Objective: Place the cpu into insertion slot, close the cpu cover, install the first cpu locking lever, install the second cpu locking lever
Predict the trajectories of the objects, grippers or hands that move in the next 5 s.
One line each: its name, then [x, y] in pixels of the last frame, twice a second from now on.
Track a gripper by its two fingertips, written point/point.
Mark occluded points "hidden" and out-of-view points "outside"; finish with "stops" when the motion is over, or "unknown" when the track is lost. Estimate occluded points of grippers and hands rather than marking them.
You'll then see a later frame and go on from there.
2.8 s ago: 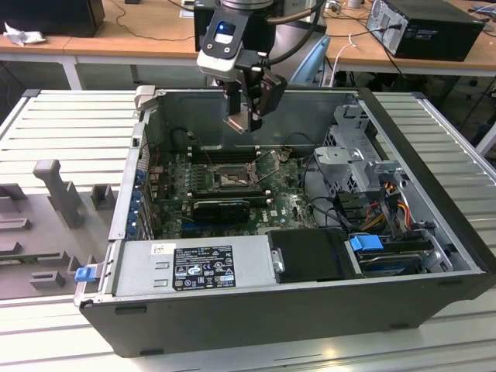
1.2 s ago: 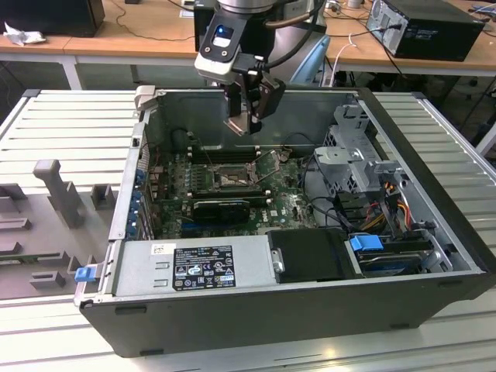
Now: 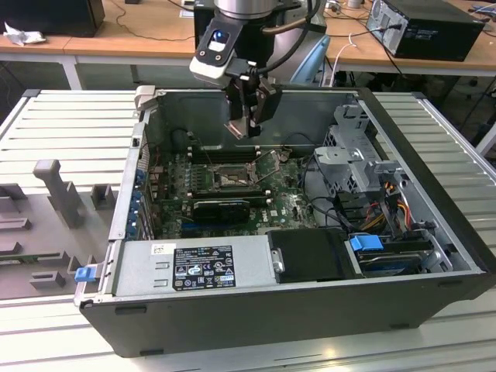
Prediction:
square silver CPU: [243, 126] [243, 127] [243, 129] [242, 130] [242, 132] [241, 133] [241, 134] [240, 136] [240, 139] stops
gripper: [252, 138]/[237, 123] [251, 139]/[238, 124] [250, 141]/[238, 126] [250, 142]/[238, 127] [250, 144]/[238, 128] [249, 145]/[238, 130] [249, 146]/[238, 131] [248, 148]/[237, 132] [247, 150]/[236, 135] stops

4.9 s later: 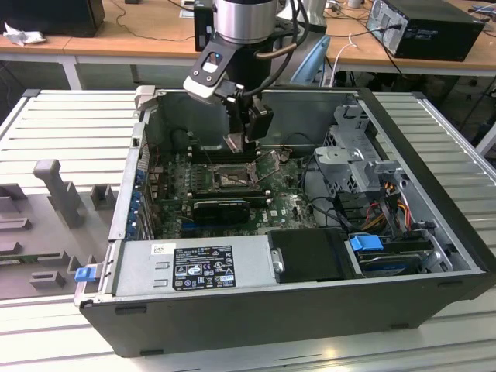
square silver CPU: [239, 141] [239, 141] [239, 142] [239, 143] [239, 145] [239, 149] [240, 154] [240, 158] [240, 162] stops
gripper: [247, 152]/[236, 136] [247, 153]/[237, 137] [247, 154]/[237, 138] [247, 155]/[237, 139] [246, 156]/[237, 140] [245, 160]/[238, 144] [244, 165]/[238, 149] [243, 170]/[239, 154] [243, 174]/[240, 157] [240, 175]/[238, 158] [238, 176]/[237, 159]

